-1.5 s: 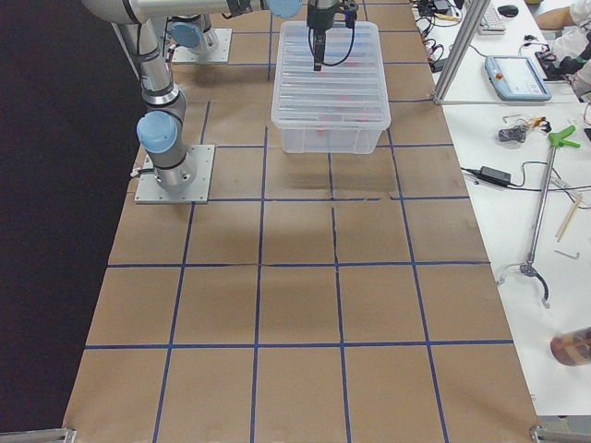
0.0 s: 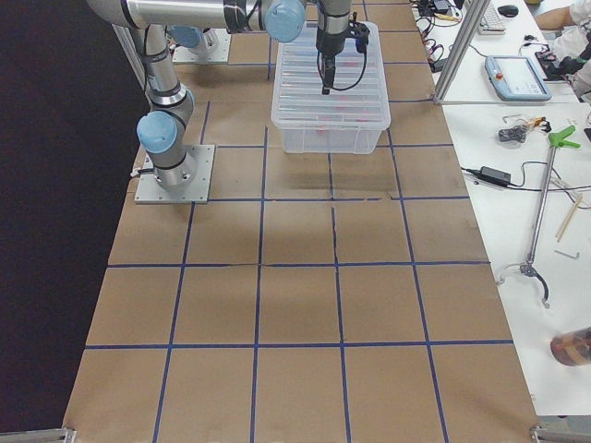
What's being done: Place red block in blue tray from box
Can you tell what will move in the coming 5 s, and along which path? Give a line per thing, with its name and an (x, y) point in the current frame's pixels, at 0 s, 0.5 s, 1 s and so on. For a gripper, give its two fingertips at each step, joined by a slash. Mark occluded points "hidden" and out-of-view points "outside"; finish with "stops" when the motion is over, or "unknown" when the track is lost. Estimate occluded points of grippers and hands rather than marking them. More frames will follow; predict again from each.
clear plastic box lid: (331, 74) (331, 74) (331, 74) (331, 74) (331, 75) (331, 80) (331, 89) (331, 99) (331, 108) (331, 118) (331, 123)
robot's left gripper: outside outside outside outside outside outside outside outside outside outside (324, 18)/(302, 17)
robot's right gripper: (324, 73)/(325, 93) (323, 102)/(323, 122) (319, 117)/(319, 137) (318, 120)/(318, 139) (318, 123)/(318, 142) (318, 131)/(320, 151) (319, 141)/(322, 162) (319, 154)/(322, 176) (316, 169)/(320, 192) (314, 179)/(318, 203) (314, 178)/(316, 202)

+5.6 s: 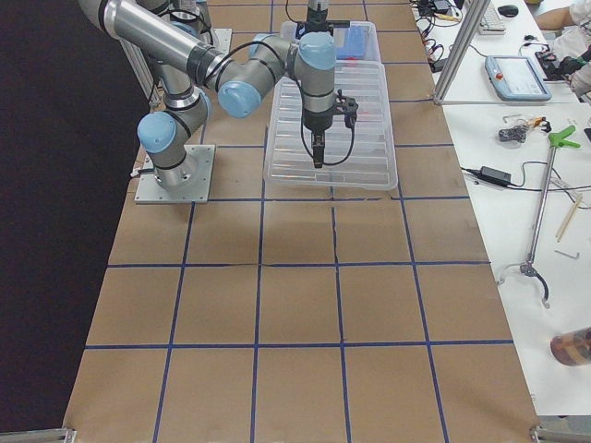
robot's left gripper: (322, 48)/(302, 46) (325, 63)/(305, 60) (324, 72)/(305, 68) (321, 73)/(307, 70) (321, 67)/(313, 66) (326, 45)/(318, 44) (326, 14)/(318, 14) (325, 4)/(317, 4) (322, 21)/(314, 21) (324, 33)/(316, 32) (324, 33)/(317, 33)
robot's right gripper: (319, 146)/(319, 168) (323, 91)/(320, 112) (322, 56)/(319, 75) (318, 46)/(317, 64) (318, 46)/(317, 64) (319, 47)/(318, 65) (322, 53)/(322, 71) (331, 95)/(331, 116) (332, 157)/(333, 182) (331, 197)/(331, 224) (323, 201)/(322, 227)

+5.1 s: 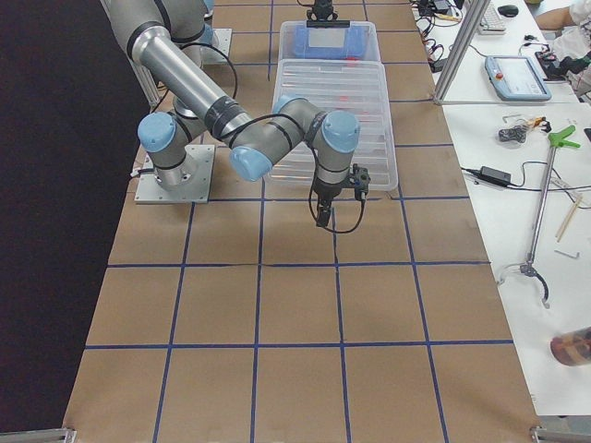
clear plastic box lid: (331, 123) (331, 121) (332, 115) (332, 109) (332, 101) (332, 94) (332, 86) (332, 80) (331, 77) stops
robot's left gripper: (324, 34)/(317, 33) (324, 32)/(316, 32) (324, 35)/(317, 34) (328, 33)/(314, 33) (330, 17)/(311, 17) outside outside outside outside outside outside
robot's right gripper: (322, 199)/(320, 225) (317, 190)/(314, 215) (316, 183)/(313, 208) (318, 173)/(315, 196) (317, 164)/(315, 187) (319, 155)/(317, 178) (321, 142)/(318, 164) (320, 134)/(317, 156) (319, 127)/(316, 149) (322, 122)/(320, 144) (327, 102)/(327, 124)

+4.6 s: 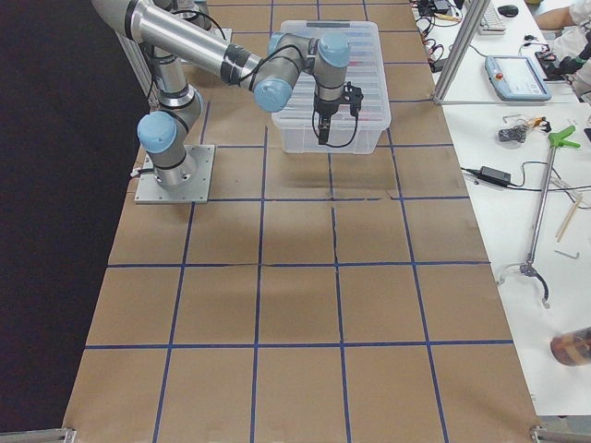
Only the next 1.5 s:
robot's right gripper: (323, 121)/(322, 143) (327, 95)/(327, 117) (322, 54)/(321, 74) (320, 49)/(318, 68)

